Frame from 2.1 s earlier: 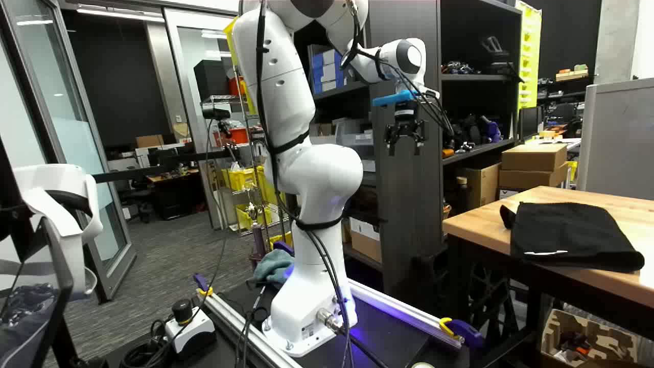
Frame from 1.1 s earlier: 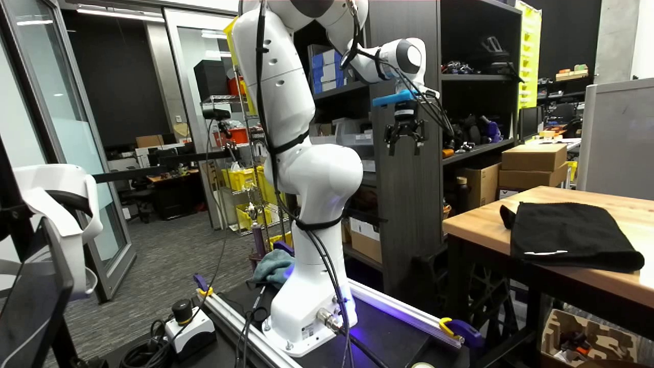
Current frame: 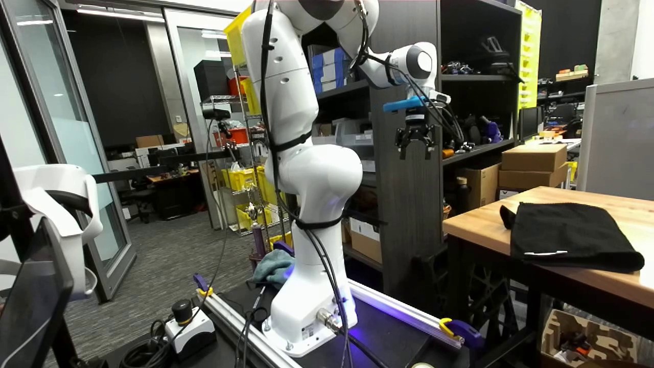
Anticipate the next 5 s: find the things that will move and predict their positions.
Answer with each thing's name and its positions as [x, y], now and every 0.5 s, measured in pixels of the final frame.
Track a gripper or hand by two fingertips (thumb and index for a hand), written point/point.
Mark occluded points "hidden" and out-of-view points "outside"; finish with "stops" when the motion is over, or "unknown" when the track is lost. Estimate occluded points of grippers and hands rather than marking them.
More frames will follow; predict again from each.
human hand: outside outside outside outside [79, 284]/[83, 301] [90, 273]/[100, 289] stops
gripper: [426, 160]/[403, 160] [442, 161]/[418, 160] [453, 165]/[430, 166] [452, 166]/[430, 168] [479, 156]/[457, 158] [495, 147]/[473, 152] [493, 152]/[472, 156] [495, 167]/[475, 171] [497, 168]/[478, 172] stops

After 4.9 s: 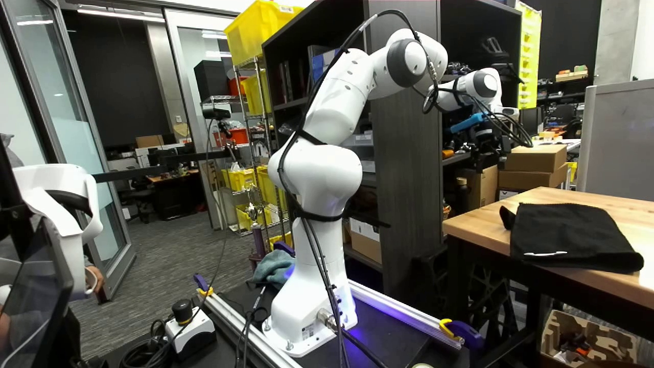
gripper: [500, 168]/[480, 172] [503, 167]/[483, 171] [494, 169]/[475, 171] [495, 170]/[475, 172] [500, 178]/[481, 179] [513, 186]/[493, 187] [516, 188]/[496, 189] [519, 194]/[497, 194] [523, 196]/[498, 197] [527, 198]/[501, 199] [532, 205]/[505, 205]

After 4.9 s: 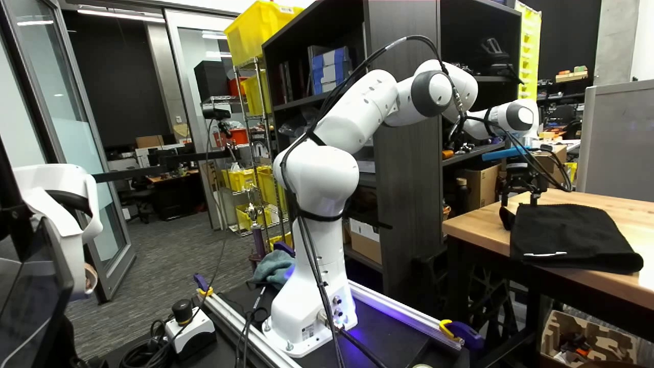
black cloth: [570, 235] [570, 235] [570, 234] [569, 234] [568, 229] [570, 227] [571, 228] [574, 227] [577, 226] [583, 226] [588, 230]
gripper: [532, 205]/[505, 204] [529, 208]/[509, 208] [521, 209]/[517, 209] [521, 200]/[521, 200] [541, 179]/[540, 179] [562, 176]/[562, 176] [584, 181]/[584, 181] [594, 178]/[594, 178] [622, 173]/[622, 173] outside outside

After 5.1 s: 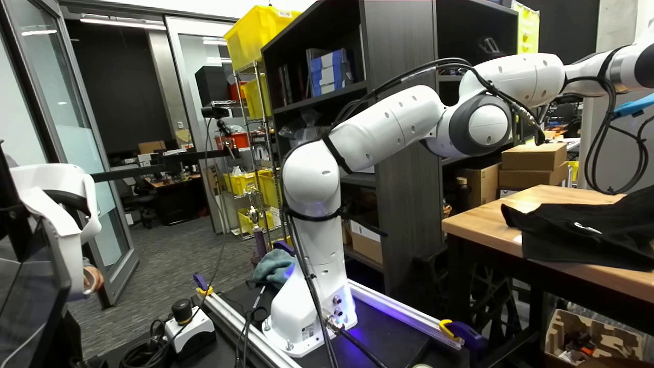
human hand: [90, 269]/[100, 284] [90, 269]/[101, 284] [90, 272]/[100, 287] [91, 269]/[102, 284] [90, 271]/[100, 286] [90, 272]/[100, 287] [90, 274]/[99, 289] [88, 278]/[96, 294] [87, 283]/[93, 298] [83, 285]/[89, 301] [79, 288]/[84, 303]
gripper: outside outside [634, 213]/outside [634, 213]/outside [634, 211]/outside [652, 197]/outside [652, 202]/outside outside [646, 204]/outside [648, 208]/outside [653, 207]/outside

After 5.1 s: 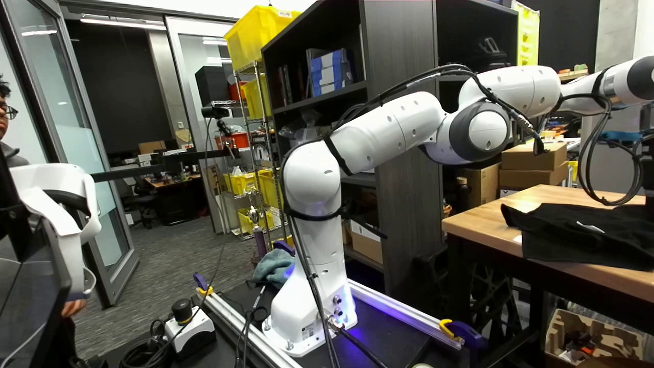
gripper: outside outside [636, 206]/[636, 206] [605, 206]/[602, 208] [598, 209]/[603, 216] [599, 208]/[607, 216] [593, 209]/[598, 215] [583, 209]/[586, 214] [569, 210]/[566, 216] [564, 217]/[557, 222] [562, 225]/[558, 228]

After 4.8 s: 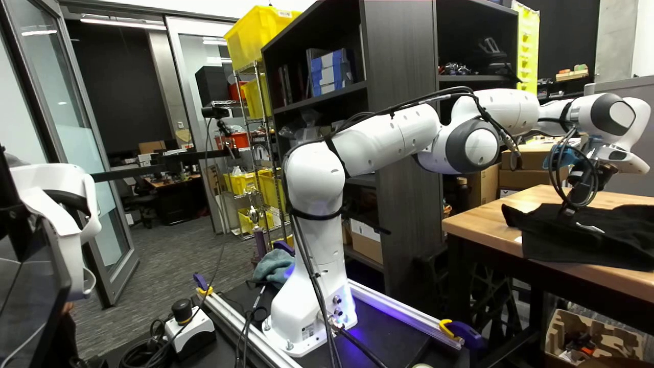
human hand: [68, 291]/[72, 306] [71, 291]/[75, 306] [73, 291]/[77, 306] [76, 290]/[80, 305] [79, 289]/[84, 305] [80, 288]/[85, 303] stops
gripper: [562, 223]/[556, 226] [562, 228]/[560, 228] [566, 228]/[566, 228] [581, 222]/[581, 222] [587, 219]/[586, 219] [587, 219]/[586, 219] [588, 220]/[586, 220] [591, 219]/[589, 218] [595, 220]/[592, 218] [594, 223]/[592, 221] [592, 226]/[590, 225]

